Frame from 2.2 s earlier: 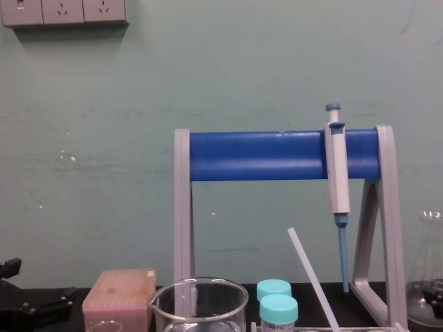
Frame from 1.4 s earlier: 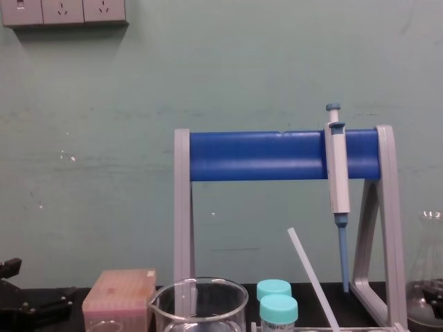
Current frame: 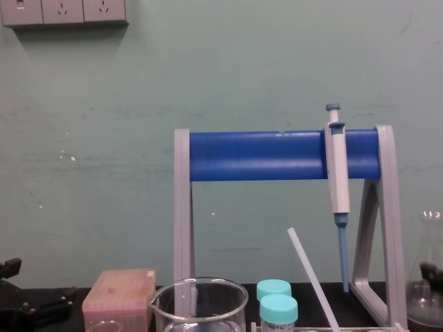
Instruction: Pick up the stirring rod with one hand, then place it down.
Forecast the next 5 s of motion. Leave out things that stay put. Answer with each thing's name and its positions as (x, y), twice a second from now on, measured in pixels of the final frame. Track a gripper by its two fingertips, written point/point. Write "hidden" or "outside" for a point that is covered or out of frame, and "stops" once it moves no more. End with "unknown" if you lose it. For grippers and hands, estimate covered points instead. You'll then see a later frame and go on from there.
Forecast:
white translucent stirring rod: (336, 329) (336, 329) (336, 329) (336, 329) (336, 329) (335, 321) (334, 302) (332, 284) (336, 246) (347, 181) (358, 115)
right black gripper: (423, 271)/(442, 270) (341, 182)/(388, 171) (269, 230)/(312, 219) (265, 266)/(307, 251) (268, 269)/(305, 254) (273, 261)/(303, 248) (281, 238)/(302, 228) (289, 215)/(302, 208) (300, 176)/(307, 171) (316, 112)/(323, 107) (332, 47)/(339, 44)

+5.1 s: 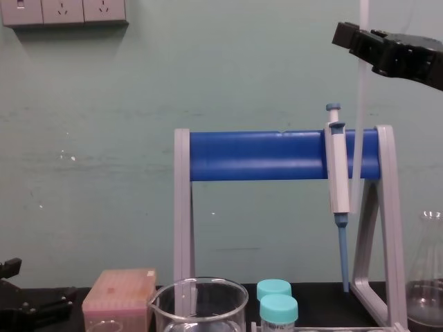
white translucent stirring rod: (360, 102) (360, 106) (359, 109) (357, 114) (354, 120) (353, 136) (354, 204) (349, 242) (345, 281) (341, 319) (337, 322)
right black gripper: (336, 35)/(343, 32) (335, 39)/(342, 36) (333, 42)/(340, 38) (331, 47)/(338, 44) (328, 53)/(335, 50) (325, 66)/(332, 64) (323, 133)/(330, 129) (317, 170)/(324, 166) (310, 208)/(318, 203) (304, 246)/(311, 239) (298, 250)/(314, 238)

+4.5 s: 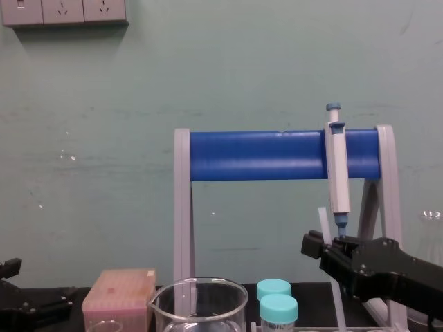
white translucent stirring rod: (341, 319) (337, 322) (333, 326) (329, 329) stops
right black gripper: (304, 246)/(311, 239) (298, 250)/(314, 238) (292, 254)/(317, 237) (286, 259)/(319, 236) (367, 256)/(396, 244) (419, 263)/(442, 258) (423, 273)/(442, 270) stops

